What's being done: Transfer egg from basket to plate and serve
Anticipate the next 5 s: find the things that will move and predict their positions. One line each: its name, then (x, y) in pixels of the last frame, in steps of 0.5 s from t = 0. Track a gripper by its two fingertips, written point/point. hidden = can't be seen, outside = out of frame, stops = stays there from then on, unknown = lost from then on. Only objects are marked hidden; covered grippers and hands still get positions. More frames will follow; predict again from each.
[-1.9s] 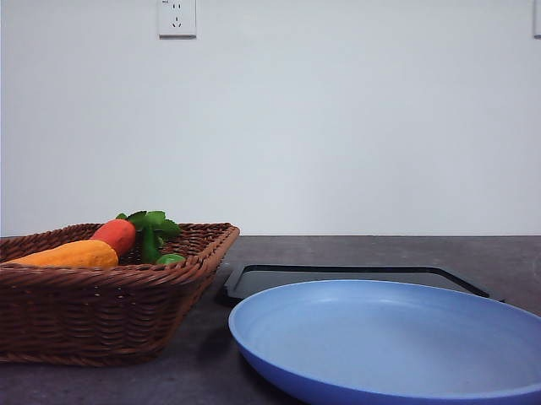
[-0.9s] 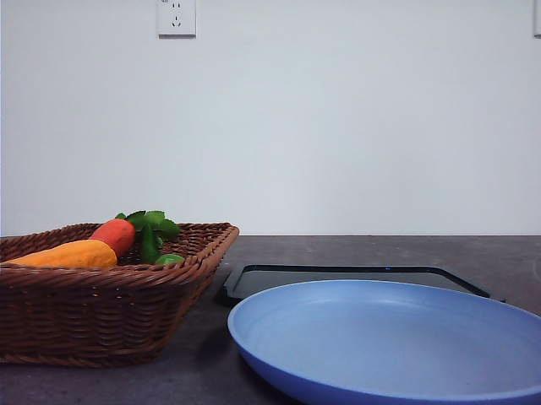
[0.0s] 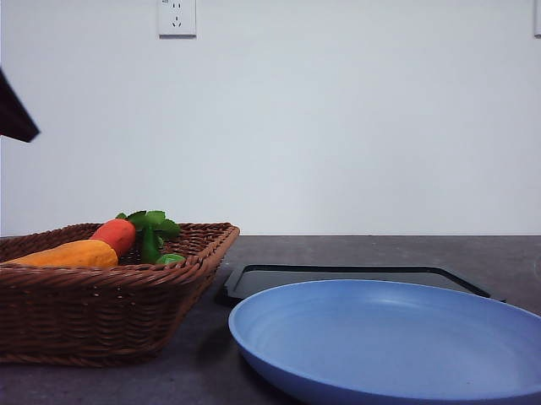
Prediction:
blue plate: (402, 345) (402, 345) (403, 346) (414, 334) (441, 274) (452, 235) (454, 231) (452, 227) (451, 244) (429, 245) (426, 247)
brown egg: hidden hidden hidden hidden hidden hidden hidden hidden (177, 148) (323, 92) (387, 203)
left gripper: (35, 137)/(13, 140) (87, 108)/(60, 137) (107, 97)/(77, 137) (118, 101)/(79, 149) (138, 166)/(92, 201) (159, 278)/(115, 285) (157, 298)/(114, 301) (148, 302)/(104, 300) (198, 162)/(145, 166) (358, 73)/(301, 109) (430, 200)/(365, 206)
right gripper: outside (500, 295)/(538, 316) (496, 327)/(524, 339) (514, 339)/(525, 350) outside outside outside outside outside outside outside

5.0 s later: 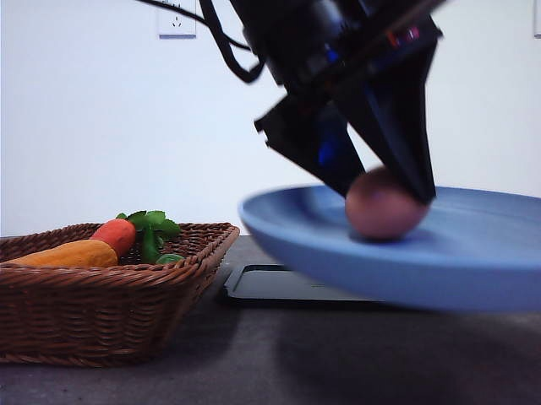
blue plate: (426, 247) (424, 250) (394, 257) (376, 264) (357, 270) (349, 273) stops
brown egg: (386, 203) (395, 203) (476, 235) (429, 247) (382, 259) (389, 264) (400, 265) stops
left gripper: (429, 200)/(364, 205) (438, 201)/(369, 215) (397, 21)/(332, 72) outside outside outside (89, 0)/(59, 8) (19, 35)/(0, 72) outside outside outside
right gripper: outside outside (512, 246)/(519, 256) (468, 248)/(480, 258) (423, 250)/(441, 260) (448, 197)/(459, 203) (492, 72)/(497, 74) (527, 17)/(532, 20) (532, 84)/(536, 88) stops

